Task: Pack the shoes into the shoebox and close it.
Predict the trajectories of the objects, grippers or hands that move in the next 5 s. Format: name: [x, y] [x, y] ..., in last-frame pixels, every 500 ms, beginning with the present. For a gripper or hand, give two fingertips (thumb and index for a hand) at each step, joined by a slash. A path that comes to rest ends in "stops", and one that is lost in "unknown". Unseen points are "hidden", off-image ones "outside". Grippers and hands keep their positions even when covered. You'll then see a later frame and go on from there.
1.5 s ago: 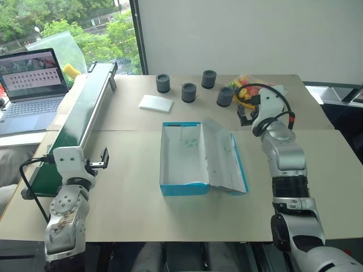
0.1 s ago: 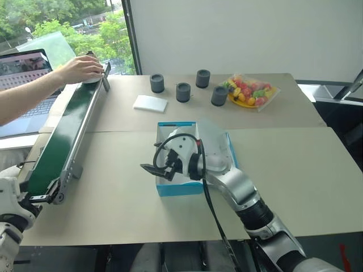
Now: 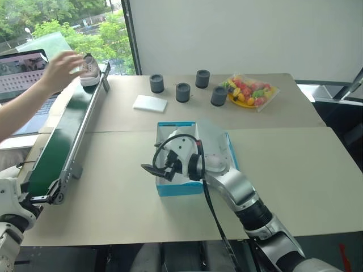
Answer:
grey sneaker with white sole: [90, 71] [82, 88] [73, 105] [65, 121] [54, 142] [43, 163] [36, 162] [29, 157] [19, 150] [35, 133] [107, 128]
left gripper: [19, 181]/[60, 179] [18, 181]/[59, 180] [18, 182]/[58, 181] [18, 182]/[57, 181] [19, 180]/[55, 180] [20, 179]/[53, 180] [24, 177]/[50, 175] [22, 170]/[47, 169] [18, 161]/[41, 159] [36, 148]/[59, 147] [104, 146]/[122, 147]
right gripper: [141, 165]/[155, 144] [142, 164]/[158, 145] [143, 162]/[161, 145] [144, 162]/[163, 146] [145, 160]/[164, 144] [145, 159]/[164, 143] [145, 157]/[164, 141] [147, 155]/[166, 139] [149, 153]/[168, 137] [150, 145]/[167, 133] [147, 122]/[157, 124]
human hand: [79, 58]/[84, 57] [56, 97]/[61, 98] [33, 137]/[38, 138] [15, 168]/[19, 171] [16, 168]/[20, 170] [16, 168]/[22, 169] [16, 168]/[21, 169] outside outside [6, 176]/[11, 179] [9, 173]/[14, 175]

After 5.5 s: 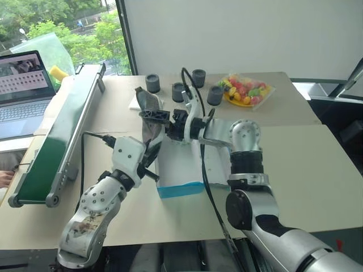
grey sneaker with white sole: [151, 119] [152, 118] [161, 117] [181, 121] [192, 129] [174, 128] [191, 134] [178, 150] [173, 164] [181, 159] [179, 160]
blue shoebox with hinged lid: [195, 159] [195, 159] [195, 159] [191, 161] [185, 164] [184, 164] [185, 164] [184, 164] [186, 164] [191, 162] [195, 159]
left gripper: [147, 141]/[162, 142] [148, 141]/[162, 142] [152, 141]/[167, 150] [137, 152]/[151, 163] [119, 164]/[131, 176] [118, 158]/[134, 180] [120, 150]/[134, 173] stops
right gripper: [139, 114]/[146, 124] [144, 119]/[147, 123] [155, 116]/[158, 120] [177, 120]/[180, 124] [187, 125]/[190, 129] [168, 125]/[171, 129] [185, 130]/[188, 134] [173, 147]/[175, 150] [167, 159]/[170, 162] [175, 153]/[177, 156] [167, 148]/[174, 157]

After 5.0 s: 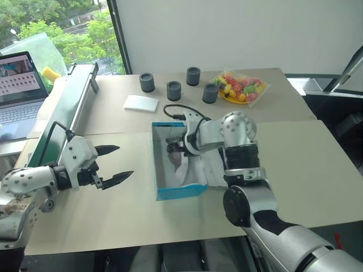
grey sneaker with white sole: [179, 160] [181, 159] [181, 159] [184, 159] [183, 159] [183, 159] [183, 159] [185, 160] stops
grey sneaker with white sole: hidden [1, 127] hidden hidden [68, 56] [78, 78] [74, 94] [69, 111] [60, 131] [49, 150] [43, 162]
left gripper: [120, 147]/[134, 171] [103, 132]/[125, 150] [35, 156]/[72, 155] [22, 163]/[60, 161] [14, 158]/[52, 154] [14, 159]/[52, 156] [14, 160]/[53, 157] [14, 160]/[53, 157] [15, 162]/[54, 160] [19, 173]/[53, 173] [27, 169]/[54, 172]
right gripper: [167, 148]/[174, 157] [137, 111]/[149, 83] [157, 156]/[167, 134] [142, 163]/[152, 141] [143, 166]/[155, 145] [140, 163]/[153, 142] [141, 161]/[154, 141] [143, 159]/[157, 139] [143, 159]/[157, 140] [143, 153]/[158, 135] [143, 144]/[161, 126]
human hand: outside outside outside outside [54, 63]/[65, 67] [10, 112]/[17, 110] [5, 131]/[13, 125] [7, 131]/[18, 126] [10, 129]/[22, 124] [1, 131]/[5, 129] outside

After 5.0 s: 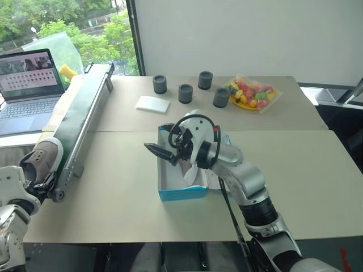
grey sneaker with white sole: [188, 160] [188, 160] [185, 160] [184, 160] [184, 160] [184, 160] [183, 160] [182, 160] [181, 160] [181, 159] [179, 156]
grey sneaker with white sole: [43, 162] [78, 126] [150, 126] [172, 119] [167, 118] [172, 106] [178, 103] [166, 141] [164, 159] [166, 165] [164, 162]
blue shoebox with hinged lid: [199, 162] [199, 162] [196, 161] [196, 161] [196, 161] [196, 161] [195, 161] [193, 161] [192, 161] [191, 160] [189, 156]
left gripper: [27, 169]/[54, 172] [65, 139]/[91, 138] [138, 138]/[158, 141] [158, 132]/[177, 137] [153, 132]/[174, 138] [141, 142]/[165, 156] [129, 164]/[148, 185] [117, 165]/[133, 190] [116, 164]/[132, 191] [119, 162]/[134, 189] [121, 161]/[137, 187]
right gripper: [143, 144]/[161, 126] [146, 126]/[164, 118] [155, 124]/[161, 131] [153, 121]/[159, 129] [154, 122]/[158, 126] [158, 112]/[162, 116] [166, 108]/[169, 113] [159, 141]/[161, 145] [155, 158]/[159, 161] [153, 162]/[158, 166] [155, 143]/[161, 150]
human hand: outside outside outside outside outside outside [30, 121]/[38, 124] [30, 120]/[38, 121] [25, 122]/[32, 122] [21, 116]/[28, 118] [22, 120]/[31, 121]

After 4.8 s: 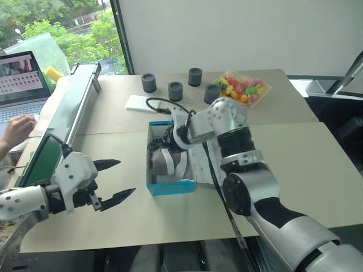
grey sneaker with white sole: [178, 156] [180, 155] [182, 155] [186, 155] [189, 155] [187, 155] [181, 154] [182, 154] [187, 153] stops
grey sneaker with white sole: [163, 162] [167, 162] [167, 162] [172, 162] [176, 162] [174, 163] [170, 162] [171, 162] [177, 162] stops
blue shoebox with hinged lid: [188, 156] [190, 156] [192, 155] [196, 156] [202, 155] [199, 155] [192, 155] [193, 154] [198, 153] [199, 147] [200, 140]
left gripper: [121, 162]/[136, 188] [121, 159]/[137, 184] [126, 161]/[141, 184] [126, 162]/[138, 188] [130, 161]/[139, 188] [131, 161]/[141, 188] [128, 162]/[139, 188] [128, 163]/[139, 189] [128, 159]/[139, 186] stops
right gripper: [147, 148]/[155, 157] [167, 136]/[169, 139] [210, 224]/[213, 220] [216, 193]/[219, 190] [232, 176]/[235, 174] [237, 158]/[240, 156] [221, 190]/[223, 189] [210, 183]/[213, 181] [215, 173]/[218, 170] [221, 162]/[225, 159] [228, 149]/[231, 147]
human hand: [26, 116]/[35, 118] [17, 125]/[25, 126] [30, 126]/[37, 127] outside [3, 114]/[7, 116] outside outside outside outside outside [26, 138]/[30, 136]

